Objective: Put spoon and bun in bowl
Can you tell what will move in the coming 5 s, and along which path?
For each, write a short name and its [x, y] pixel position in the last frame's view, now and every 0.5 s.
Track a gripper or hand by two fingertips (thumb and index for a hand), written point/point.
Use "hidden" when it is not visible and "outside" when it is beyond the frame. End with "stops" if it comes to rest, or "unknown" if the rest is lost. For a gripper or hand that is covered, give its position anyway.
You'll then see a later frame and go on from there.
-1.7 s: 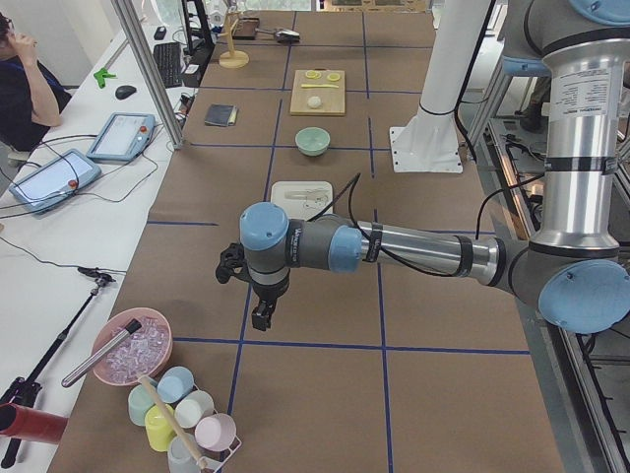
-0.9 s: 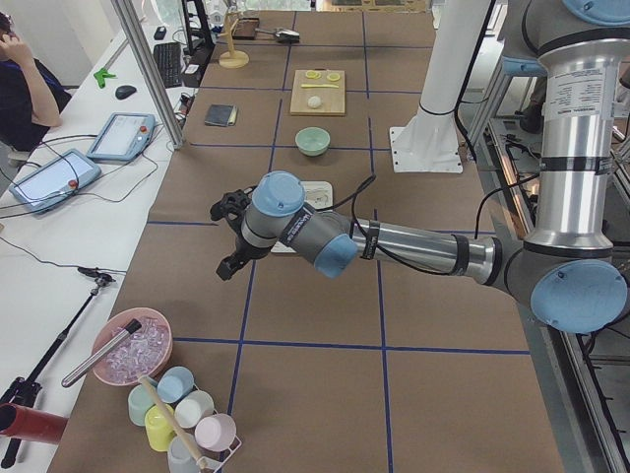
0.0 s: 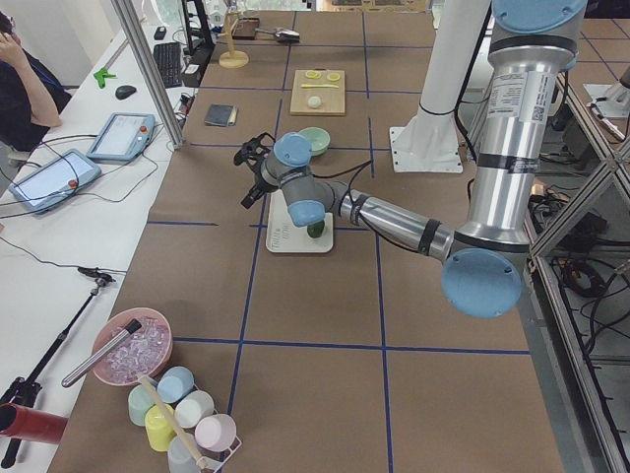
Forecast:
white spoon: hidden hidden hidden [306, 196] [306, 192] [305, 178] [305, 161] [304, 142] [304, 144] [304, 146] hidden
robot's left gripper: [247, 204]/[266, 184] [274, 195]/[284, 177] [297, 195]/[300, 179] [299, 200]/[301, 187] [299, 199]/[301, 191] [300, 185]/[300, 182] [297, 161]/[296, 158] [302, 145]/[301, 142] [307, 145]/[306, 141] [307, 148]/[308, 132] [274, 162]/[286, 148]
robot's right gripper: [309, 11]/[305, 5] [310, 11]/[306, 5] [310, 11]/[306, 5] [310, 11]/[306, 5] [310, 11]/[306, 5] [310, 11]/[306, 5] [310, 11]/[306, 5] [310, 11]/[307, 5] [310, 11]/[307, 5] [308, 11]/[303, 5] [304, 22]/[300, 17]

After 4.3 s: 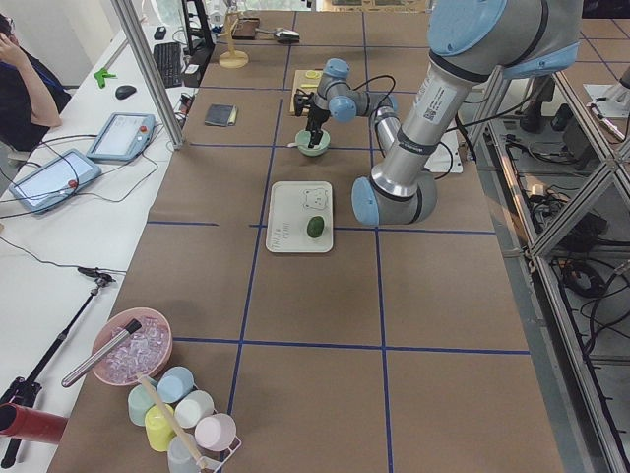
white round bun: hidden hidden [314, 102] [314, 102] [314, 102] [314, 102] [314, 102] [314, 102] [314, 102] [313, 113] [312, 125]
seated person's hand: [1, 42]/[2, 34] outside outside outside outside [5, 46]/[8, 36] [13, 51]/[14, 43] [23, 57]/[22, 50] [33, 64]/[30, 58] [23, 66]/[20, 59] [11, 68]/[9, 60]
robot's left gripper: [310, 148]/[307, 136] [289, 153]/[297, 138] [254, 187]/[270, 170] [241, 264]/[257, 240] [259, 334]/[275, 302] [262, 338]/[278, 305] [261, 336]/[277, 303] stops
robot's right gripper: [309, 10]/[305, 4] [306, 17]/[301, 12] [300, 38]/[297, 33] [297, 66]/[297, 58] [307, 90]/[306, 79] [306, 104]/[305, 92] [306, 106]/[305, 95] [309, 107]/[308, 97] [310, 106]/[310, 104] [308, 107]/[308, 106] [304, 118]/[304, 117]

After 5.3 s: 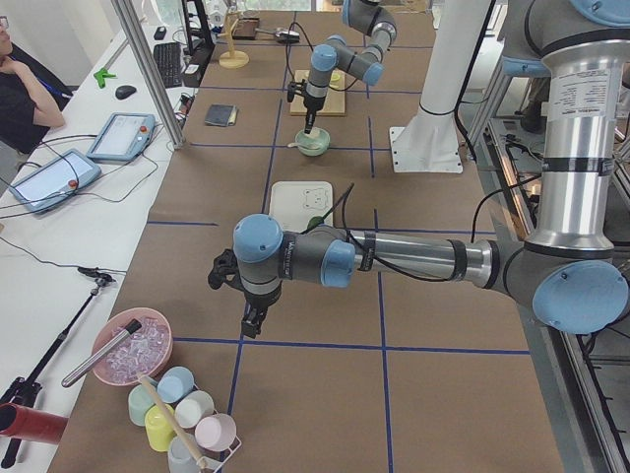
robot's left gripper: [257, 330]/[273, 298] [255, 329]/[272, 297] [258, 335]/[275, 302] [272, 347]/[285, 313] [290, 353]/[298, 317] [287, 348]/[296, 312] [285, 347]/[295, 312] [286, 348]/[295, 312] [283, 345]/[294, 310] [281, 343]/[292, 308] [279, 339]/[290, 304]
robot's right gripper: [305, 133]/[305, 131] [304, 137]/[306, 128] [288, 105]/[287, 92] [281, 59]/[276, 49] [290, 27]/[285, 19] [310, 13]/[306, 5] [325, 10]/[323, 2] stops

